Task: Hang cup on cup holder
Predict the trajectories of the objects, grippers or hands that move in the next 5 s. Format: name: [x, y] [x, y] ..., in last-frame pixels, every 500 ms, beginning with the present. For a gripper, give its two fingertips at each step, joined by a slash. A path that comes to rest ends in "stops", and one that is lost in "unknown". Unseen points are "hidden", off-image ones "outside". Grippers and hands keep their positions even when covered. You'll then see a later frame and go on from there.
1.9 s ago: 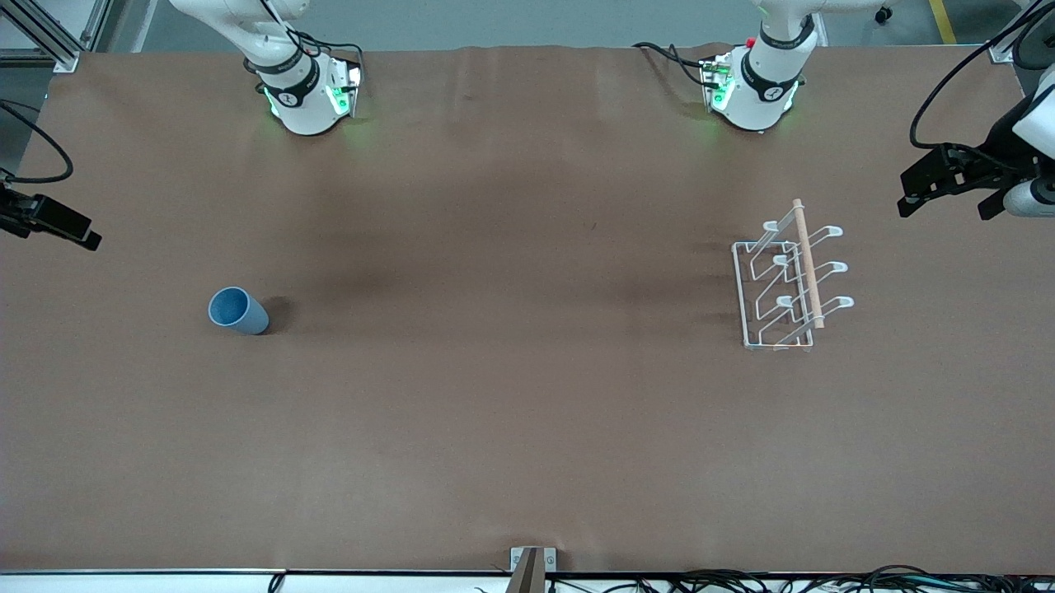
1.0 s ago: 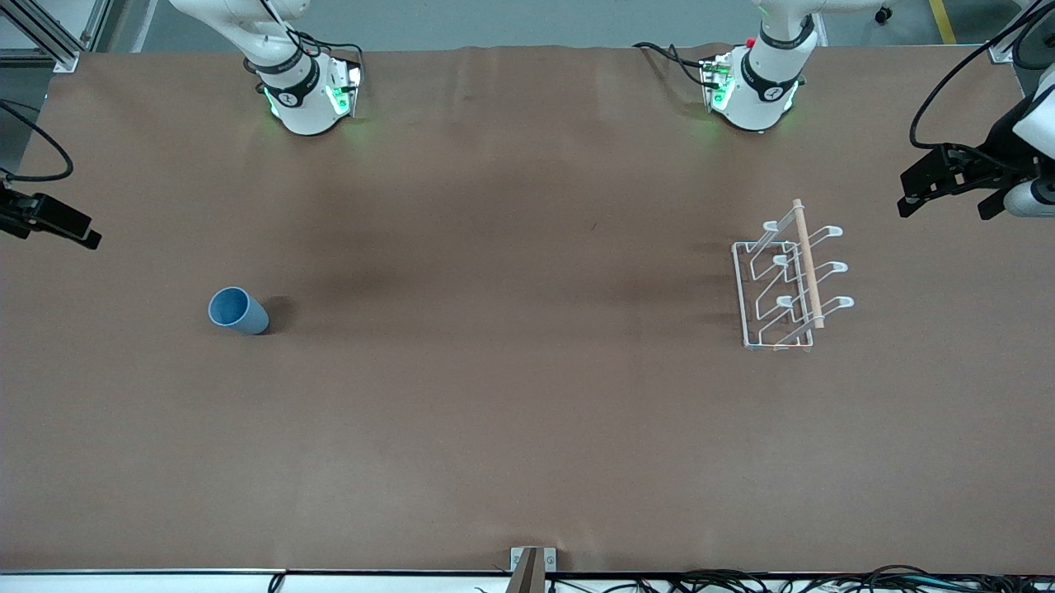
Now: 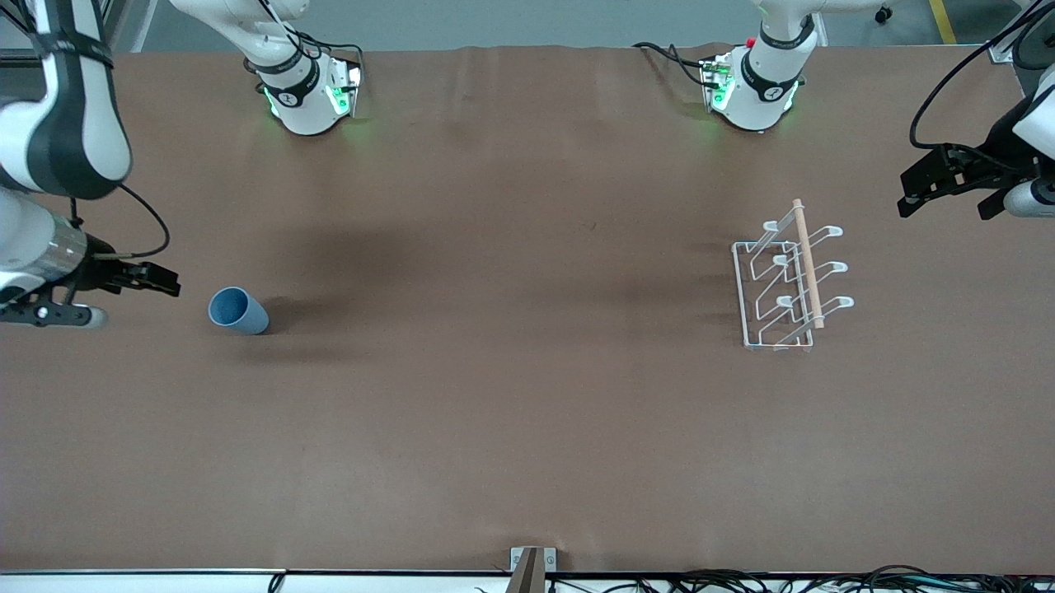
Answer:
blue cup: [239, 311] [239, 311] [239, 311] [239, 311] [227, 311] [215, 310] [241, 301] [345, 279] [428, 257] [499, 249] [533, 245]
robot's left gripper: [904, 212]/[978, 214] [904, 212]/[978, 214] [904, 212]/[978, 214] [904, 212]/[978, 214] [904, 212]/[978, 214] [904, 212]/[978, 214] [904, 212]/[978, 214] [906, 214]/[980, 215] [907, 214]/[981, 215] [897, 205]/[973, 224] [820, 210]/[873, 262]
robot's right gripper: [118, 286]/[171, 289] [164, 308]/[211, 308] [187, 312]/[230, 311] [202, 313]/[228, 312] [217, 312]/[221, 311] [189, 310]/[191, 310] [220, 301]/[222, 301] [332, 280]/[334, 280] [414, 265]/[415, 265] [488, 259]/[488, 257] [524, 254]/[524, 253]

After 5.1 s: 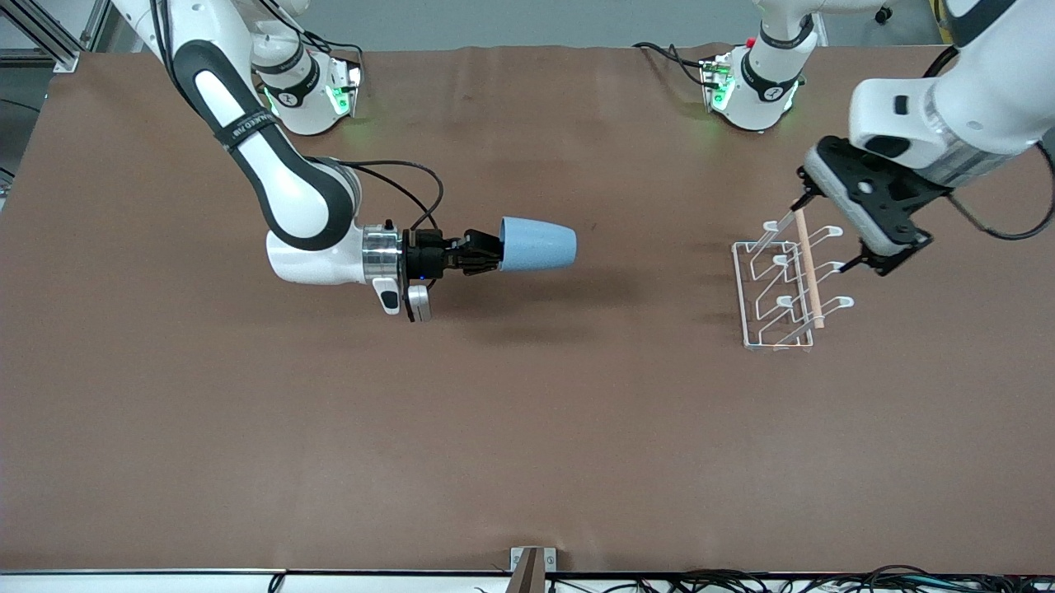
blue cup: [537, 244] [541, 242] [545, 240] [548, 239] [549, 238] [550, 237] [553, 237] [574, 240] [636, 243] [723, 251] [785, 280]
robot's left gripper: [796, 211]/[841, 266] [676, 195]/[692, 254] [601, 197]/[605, 252] [578, 207]/[580, 261] [553, 214]/[553, 267] [548, 219]/[549, 267] [552, 227]/[554, 267] [574, 227]/[577, 267] [638, 234]/[641, 274] [735, 237]/[735, 279] [804, 265]/[807, 307]
robot's right gripper: [525, 254]/[526, 253] [536, 248]/[536, 247] [536, 248]/[536, 247] [536, 248]/[536, 247] [539, 245]/[539, 244] [540, 245]/[540, 244] [541, 246]/[541, 245] [534, 253]/[539, 239] [490, 277]/[500, 256] [376, 301]/[408, 285] [232, 323]/[280, 316]

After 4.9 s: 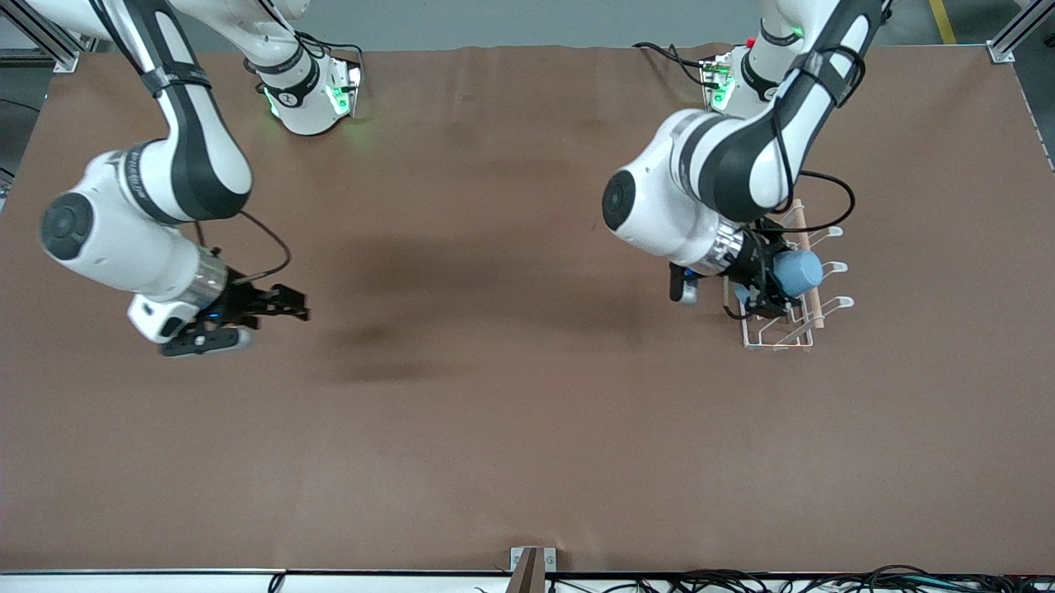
blue cup: [783, 277] [798, 301] [797, 297] [788, 302] [784, 308] [774, 311] [768, 313] stops
robot's left gripper: [797, 261]/[799, 303] [815, 284]/[816, 324] [819, 277]/[821, 317] [810, 284]/[812, 322] [806, 290]/[809, 327] [801, 288]/[808, 331] [805, 278]/[819, 324] [810, 281]/[863, 312] [843, 274]/[916, 283] [952, 218]/[1031, 218] [937, 200]/[1015, 201]
robot's right gripper: [253, 323]/[299, 315] [108, 307]/[173, 303] [35, 262]/[105, 268] [21, 228]/[88, 240] [32, 219]/[98, 231] [26, 223]/[93, 234] stops

